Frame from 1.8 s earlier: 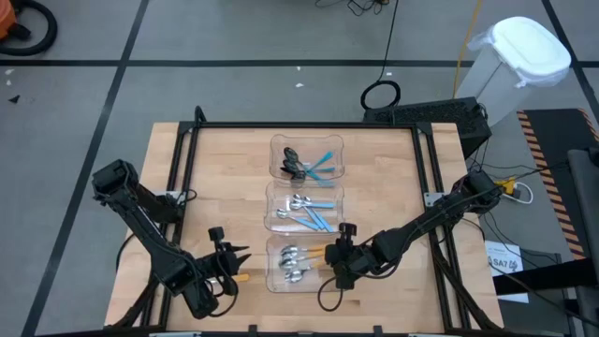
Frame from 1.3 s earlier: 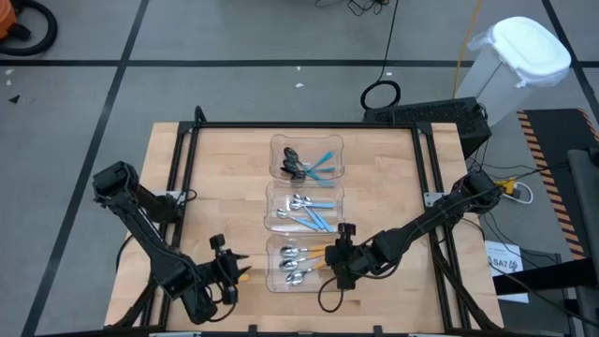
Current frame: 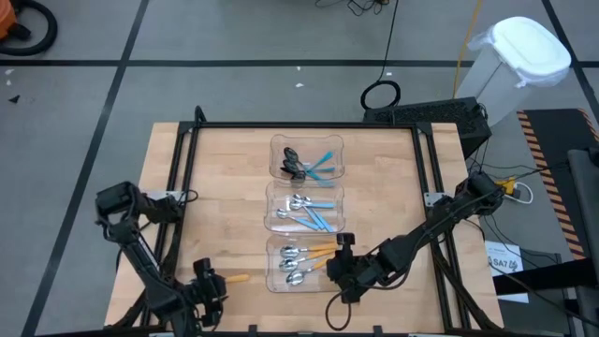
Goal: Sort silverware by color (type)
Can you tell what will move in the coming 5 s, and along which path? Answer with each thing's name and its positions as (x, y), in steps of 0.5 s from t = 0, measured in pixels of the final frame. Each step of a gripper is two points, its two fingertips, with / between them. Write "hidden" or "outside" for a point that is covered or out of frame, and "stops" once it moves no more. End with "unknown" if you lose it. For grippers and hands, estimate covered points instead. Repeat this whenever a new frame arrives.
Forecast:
orange-handled spoon: (221, 280) (221, 280) (221, 280) (226, 279) (227, 272) (233, 268) (240, 263) (251, 263) (262, 260) (275, 257) (284, 263)
robot's left gripper: (226, 280)/(229, 298) (214, 279)/(216, 295) (213, 276)/(215, 285) (221, 279)/(221, 280) (221, 272)/(221, 273) (226, 268)/(227, 269) (234, 264)/(234, 265) (247, 260)/(247, 261) (257, 257)/(258, 258) (270, 256)/(270, 257) (279, 260)/(279, 261)
robot's right gripper: (328, 271)/(328, 263) (328, 271)/(328, 263) (328, 271)/(328, 263) (328, 270)/(328, 263) (328, 271)/(327, 263) (325, 272)/(324, 265) (314, 276)/(314, 268) (318, 275)/(317, 267) (323, 273)/(323, 265) (326, 271)/(325, 263) (327, 270)/(327, 261)

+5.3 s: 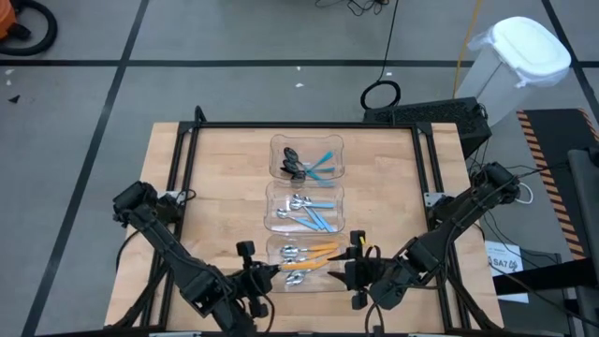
orange-handled spoon: (285, 267) (294, 271) (297, 267) (301, 264) (302, 265) (302, 265) (302, 264) (305, 263) (311, 265) (318, 268) (322, 266)
robot's left gripper: (279, 266)/(279, 268) (288, 270)/(288, 271) (290, 265)/(290, 266) (295, 262)/(295, 264) (295, 264)/(295, 265) (295, 264)/(295, 265) (295, 263)/(295, 264) (293, 256)/(296, 272) (295, 257)/(300, 277) stops
robot's right gripper: (328, 271)/(327, 260) (331, 275)/(331, 259) (328, 273)/(328, 257) (328, 274)/(328, 258) (324, 268)/(323, 253) (323, 268)/(322, 257) (323, 266)/(323, 261) (326, 265)/(325, 260) (332, 264)/(331, 259) (341, 266)/(340, 261) (346, 267)/(345, 262)

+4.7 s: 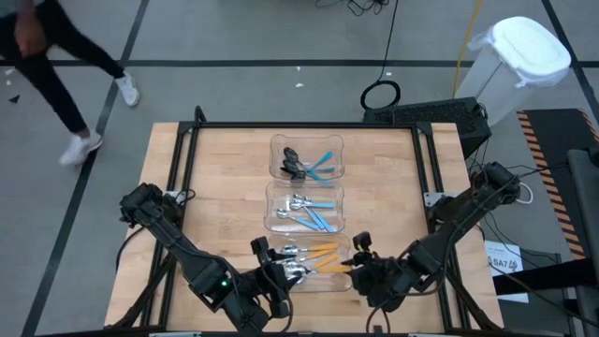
orange-handled spoon: (320, 270) (324, 264) (315, 259) (312, 256) (308, 253) (309, 260) stops
robot's left gripper: (297, 255)/(303, 274) (299, 260)/(304, 278) (297, 265)/(301, 283) (304, 253)/(306, 270) (306, 247)/(308, 264) (315, 257)/(314, 272) (307, 246)/(307, 253) (306, 240)/(306, 246) (271, 218)/(271, 224) (261, 218)/(261, 223) (257, 218)/(257, 223)
robot's right gripper: (343, 269)/(342, 264) (347, 266)/(346, 261) (341, 263)/(340, 257) (332, 251)/(332, 246) (331, 250)/(331, 245) (329, 256)/(328, 246) (341, 263)/(338, 253) (364, 249)/(364, 248) (368, 244)/(368, 243) (366, 244)/(366, 244) (364, 237)/(364, 237)

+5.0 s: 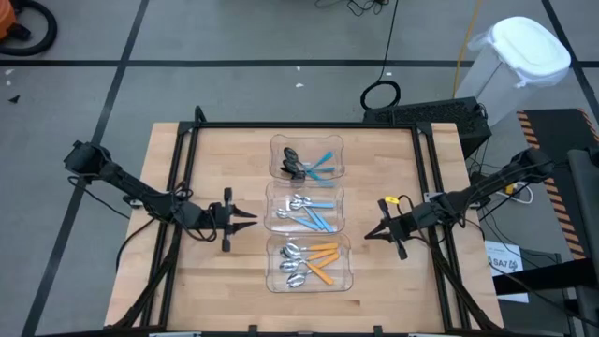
robot's left gripper: (257, 218)/(257, 223) (252, 217)/(252, 222) (251, 217)/(251, 222) (251, 217)/(251, 222) (250, 216)/(250, 221) (244, 207)/(244, 212) (238, 200)/(238, 206) (235, 198)/(235, 203) stops
robot's right gripper: (364, 237)/(364, 237) (366, 237)/(366, 237) (367, 231)/(367, 231) (371, 220)/(371, 220) (376, 216)/(376, 216) (376, 212)/(376, 212) stops

